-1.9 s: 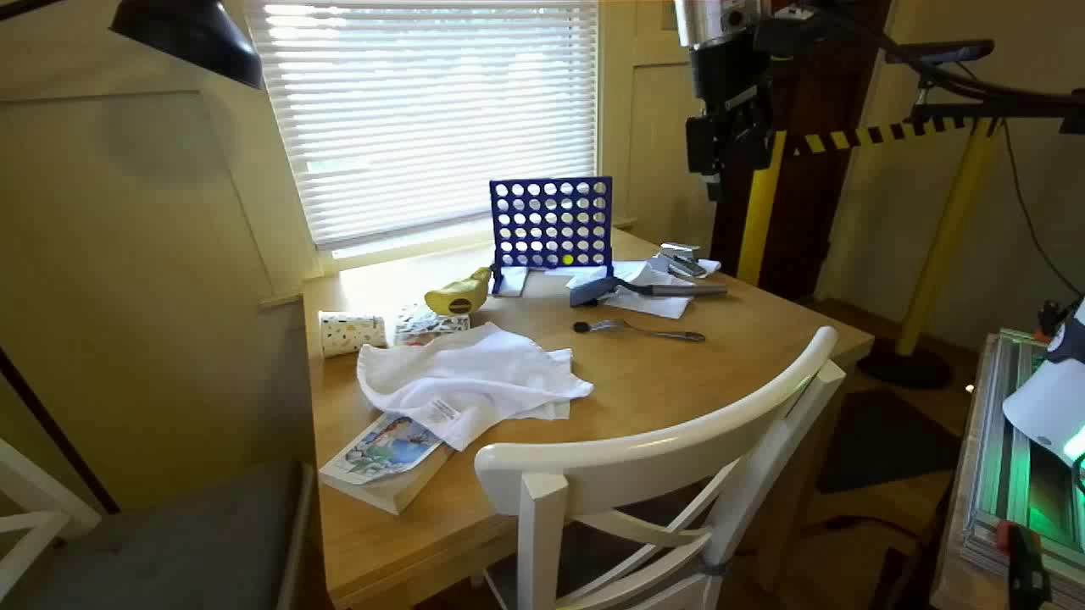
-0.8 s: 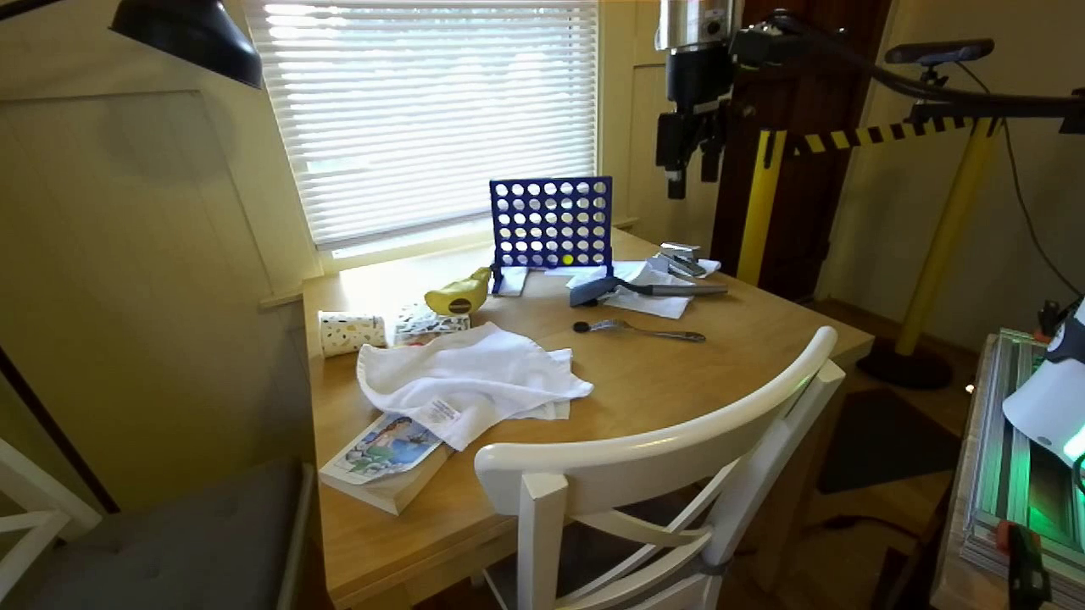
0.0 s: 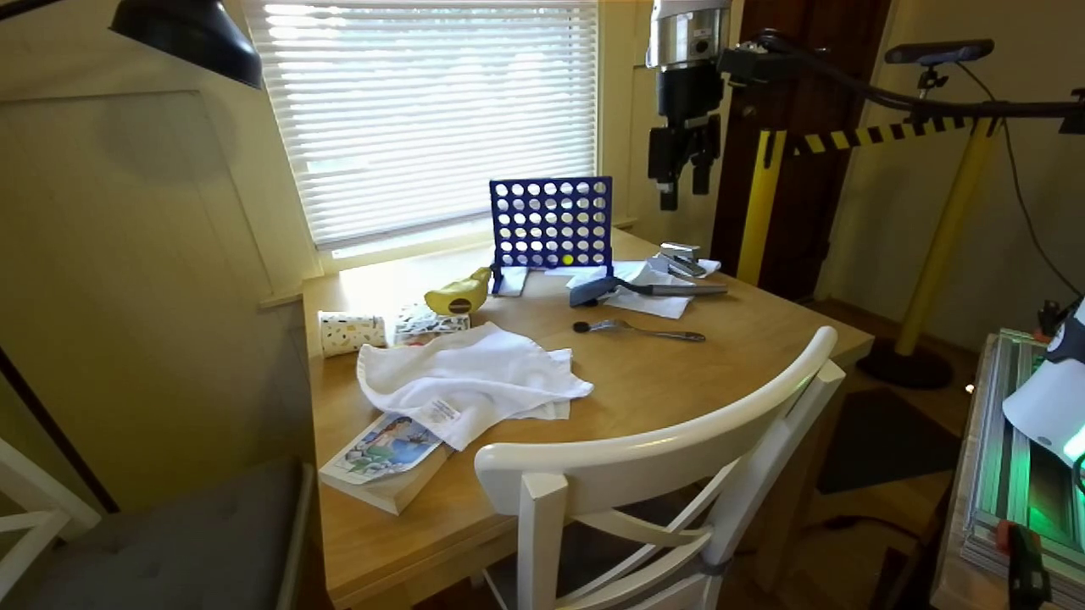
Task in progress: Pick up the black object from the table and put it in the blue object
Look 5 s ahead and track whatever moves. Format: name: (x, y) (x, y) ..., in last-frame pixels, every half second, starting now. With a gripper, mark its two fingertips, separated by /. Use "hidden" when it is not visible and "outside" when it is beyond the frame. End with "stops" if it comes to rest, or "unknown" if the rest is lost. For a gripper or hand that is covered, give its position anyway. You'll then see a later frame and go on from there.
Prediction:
gripper: (699, 194)/(669, 209) (697, 192)/(673, 208) (691, 184)/(689, 204) (656, 205)/(657, 227) (623, 229)/(618, 249) (605, 246)/(601, 266) (576, 288)/(570, 306) (575, 300)/(566, 318) (582, 302)/(571, 321) (591, 313)/(577, 335) (586, 315)/(571, 338)

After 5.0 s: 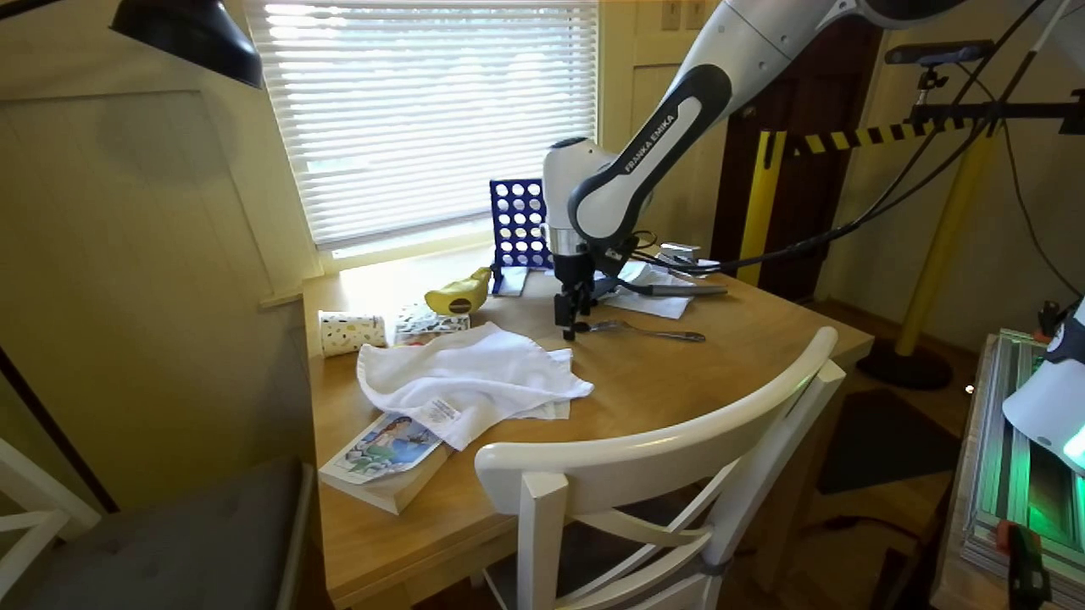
black game disc: (581, 327) (581, 327) (581, 327) (581, 327) (581, 327) (581, 327) (581, 327) (577, 321) (567, 304) (557, 267) (549, 232)
gripper: (586, 315)/(571, 338) (574, 319)/(565, 338) (588, 319)/(579, 337) (598, 315)/(588, 335) (598, 312)/(588, 332) (592, 313)/(582, 333) (588, 317)/(579, 335) (582, 320)/(578, 328) (574, 308)/(570, 317) (564, 257)/(557, 267) (560, 219)/(551, 231)

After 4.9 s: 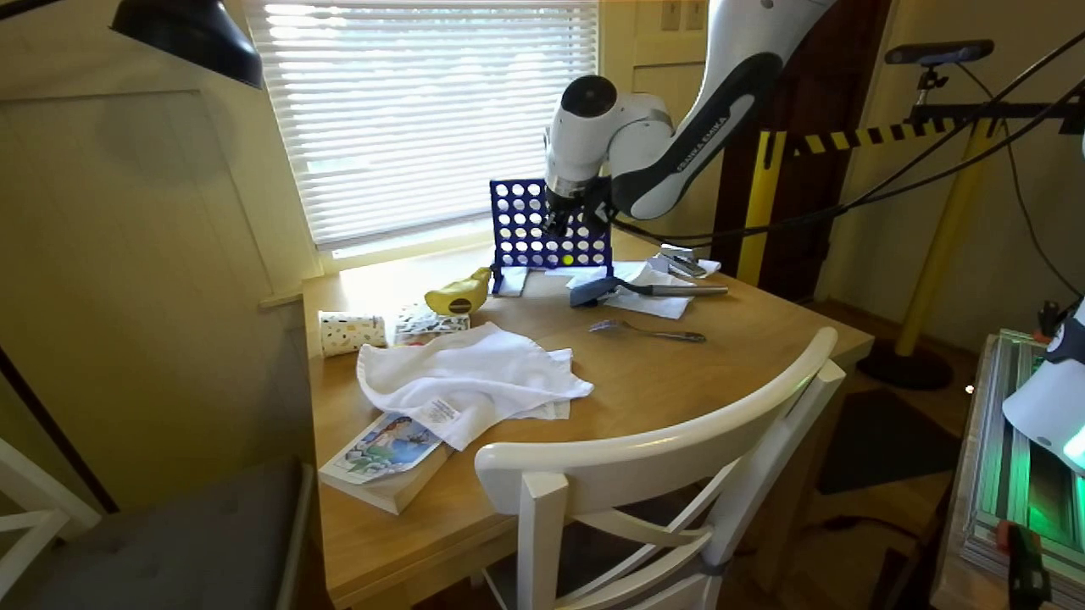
black game disc: (549, 234) (545, 223) (549, 217) (551, 206) hidden hidden hidden hidden hidden hidden (588, 173)
gripper: (560, 222)/(552, 234) (564, 209)/(555, 221) (569, 201)/(560, 214) (572, 196)/(562, 209) (581, 159)/(570, 172) (561, 129)/(549, 142) (557, 123)/(544, 134) (565, 125)/(551, 137) (588, 137)/(573, 147) (610, 135)/(593, 144) (626, 135)/(610, 144)

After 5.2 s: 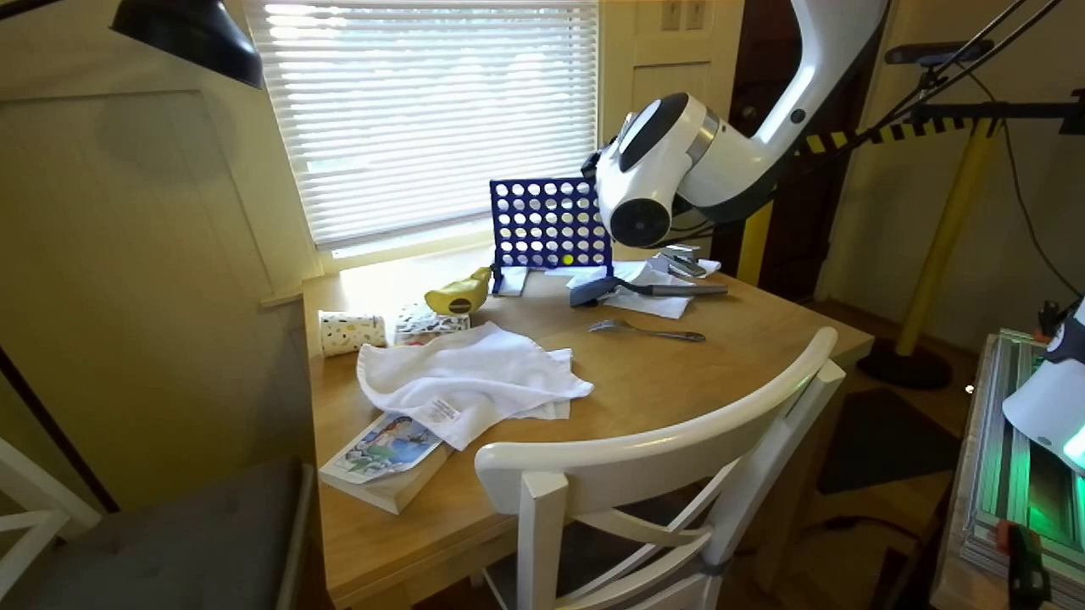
black game disc: (588, 173) (596, 170) (604, 168) (611, 168) (612, 164) (601, 154) (582, 160) (575, 165) stops
gripper: (621, 138)/(604, 146) (619, 142)/(603, 150) (627, 138)/(611, 144) (632, 142)/(616, 147) (643, 140)/(627, 143) (631, 138)/(616, 139) (612, 154)/(597, 155) (609, 157)/(593, 159) stops

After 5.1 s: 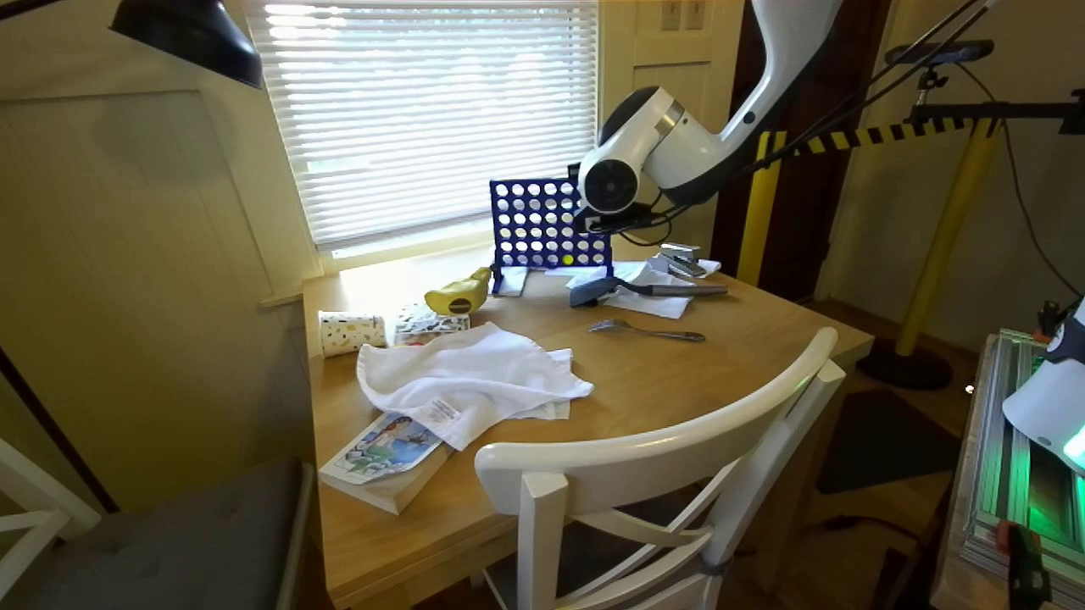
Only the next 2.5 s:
black game disc: (575, 171) (575, 173) (575, 176) (570, 175) (554, 175) (534, 175)
gripper: (608, 163)/(592, 164) (608, 167)/(592, 168) (609, 170)/(589, 172) (620, 168)/(579, 172) (605, 153)/(562, 162) (582, 156)/(540, 167)

